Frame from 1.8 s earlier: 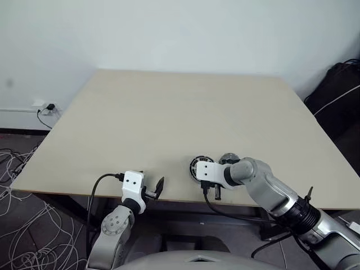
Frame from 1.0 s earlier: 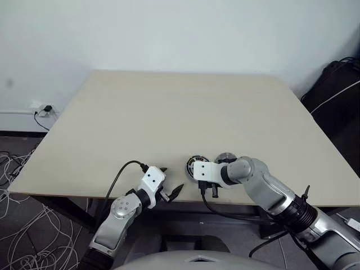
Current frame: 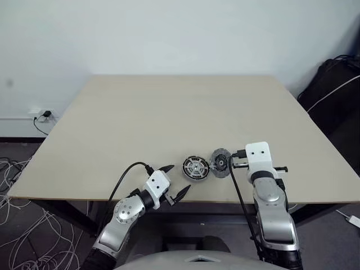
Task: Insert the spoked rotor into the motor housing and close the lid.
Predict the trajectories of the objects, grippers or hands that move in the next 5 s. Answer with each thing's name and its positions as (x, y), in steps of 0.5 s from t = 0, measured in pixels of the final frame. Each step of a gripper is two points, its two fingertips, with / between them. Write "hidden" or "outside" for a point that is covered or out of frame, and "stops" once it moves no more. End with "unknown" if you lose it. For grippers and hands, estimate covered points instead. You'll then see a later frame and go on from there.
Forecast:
round gray motor lid: (221, 163) (219, 161) (212, 163) (203, 165) (194, 167) (196, 167) (197, 167) stops
left gripper: (174, 165)/(191, 184) (175, 167)/(191, 184) (172, 165)/(189, 182) (169, 166)/(187, 181) stops
right gripper: (234, 158)/(270, 159) (233, 168)/(269, 169) (221, 165)/(250, 164) (207, 161)/(230, 158) (194, 158)/(209, 151) (193, 161)/(203, 152) (189, 173)/(200, 157) (190, 171)/(201, 157) (190, 168)/(200, 155) stops

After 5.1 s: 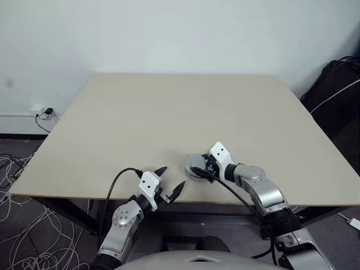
left gripper: (167, 167)/(185, 181) (169, 166)/(187, 181) (169, 162)/(187, 176) (175, 147)/(190, 161) (182, 144)/(193, 157) (185, 149)/(193, 159) (189, 155)/(193, 162) (191, 159)/(195, 164) stops
right gripper: (190, 167)/(201, 155) (190, 169)/(201, 156) (190, 170)/(200, 156) (189, 170)/(200, 156) (189, 170)/(199, 156) (189, 170)/(199, 156) (189, 171)/(199, 157) (189, 174)/(203, 158) (194, 173)/(210, 163) (196, 171)/(213, 168) (197, 168)/(214, 169)

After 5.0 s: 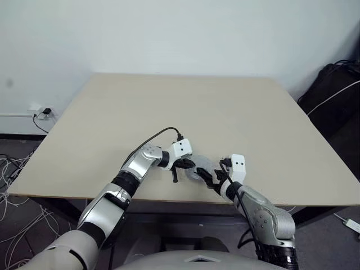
round gray motor housing: (199, 169) (196, 169) (193, 169) (190, 169) (188, 169) (189, 168) (189, 167) (188, 167) stops
round gray motor lid: (199, 167) (196, 167) (193, 167) (190, 166) (188, 166) (189, 166) (189, 165) (188, 164) stops
left gripper: (192, 160)/(196, 165) (191, 159)/(195, 164) (190, 159)/(194, 163) (189, 158)/(192, 162) (187, 158)/(191, 162) (184, 159)/(187, 164) (182, 159)/(186, 163) (181, 157)/(184, 162) (180, 157)/(183, 161) (179, 157)/(182, 160) (157, 148)/(159, 148)
right gripper: (197, 168)/(214, 169) (197, 165)/(209, 173) (196, 164)/(204, 176) (194, 169)/(199, 177) (192, 171)/(195, 177) (192, 166)/(196, 172) (190, 162)/(196, 174) (190, 161)/(195, 172) (192, 163)/(195, 171) stops

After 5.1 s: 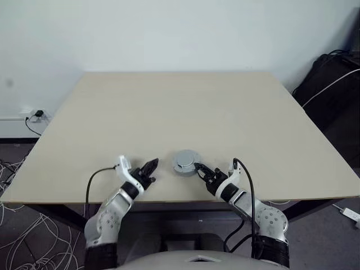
round gray motor housing: (187, 164) (178, 156) (169, 155) (168, 158) (171, 161) (165, 151) (157, 139) (152, 134) (149, 139) (146, 143) (149, 142)
round gray motor lid: (187, 160) (178, 152) (169, 151) (168, 155) (171, 158) (165, 148) (157, 137) (152, 131) (149, 137) (146, 140) (149, 139)
left gripper: (156, 159)/(159, 159) (163, 157)/(166, 157) (169, 156)/(170, 154) (165, 158)/(166, 154) (166, 160)/(167, 156) (160, 150)/(161, 147) (154, 138)/(154, 134) (150, 132)/(150, 127) (146, 142)/(147, 136) (134, 155)/(141, 153) (119, 157)/(140, 157)
right gripper: (194, 163)/(197, 170) (187, 155)/(190, 162) (178, 154)/(181, 161) (177, 158)/(181, 164) (176, 157)/(182, 167) (183, 162)/(194, 166) (192, 168)/(209, 164) (197, 172)/(217, 163) (196, 173)/(217, 164) (202, 172)/(224, 165) (218, 167)/(243, 165)

